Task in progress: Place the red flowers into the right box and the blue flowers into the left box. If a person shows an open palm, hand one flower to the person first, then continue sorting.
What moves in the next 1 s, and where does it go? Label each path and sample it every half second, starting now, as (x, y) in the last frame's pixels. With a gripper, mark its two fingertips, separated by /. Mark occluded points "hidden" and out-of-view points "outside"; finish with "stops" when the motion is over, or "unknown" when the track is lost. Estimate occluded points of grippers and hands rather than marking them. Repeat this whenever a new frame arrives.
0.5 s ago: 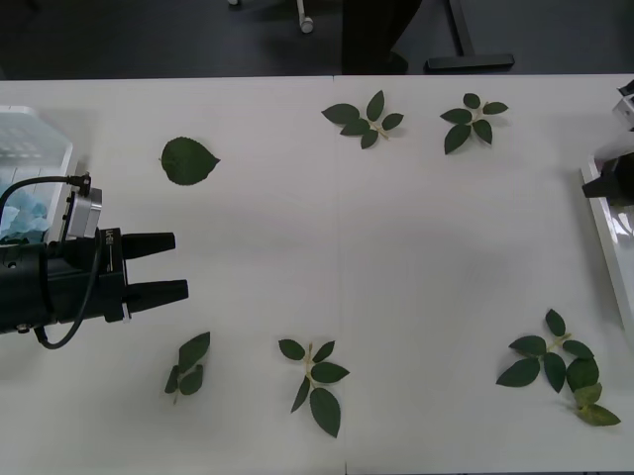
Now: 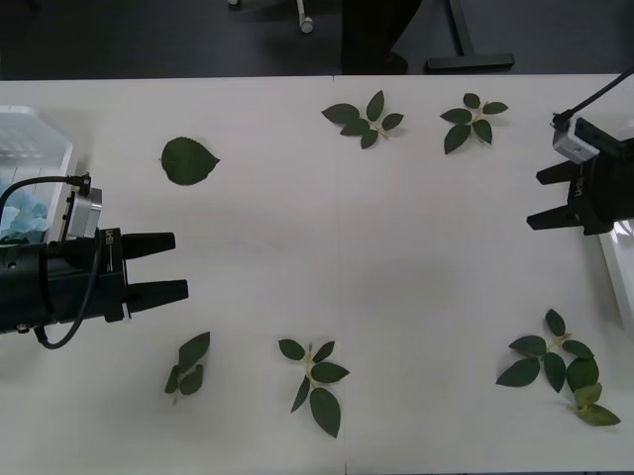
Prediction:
robot's right gripper: (530, 218)/(537, 180) (515, 218)/(515, 180) (515, 222)/(514, 183)

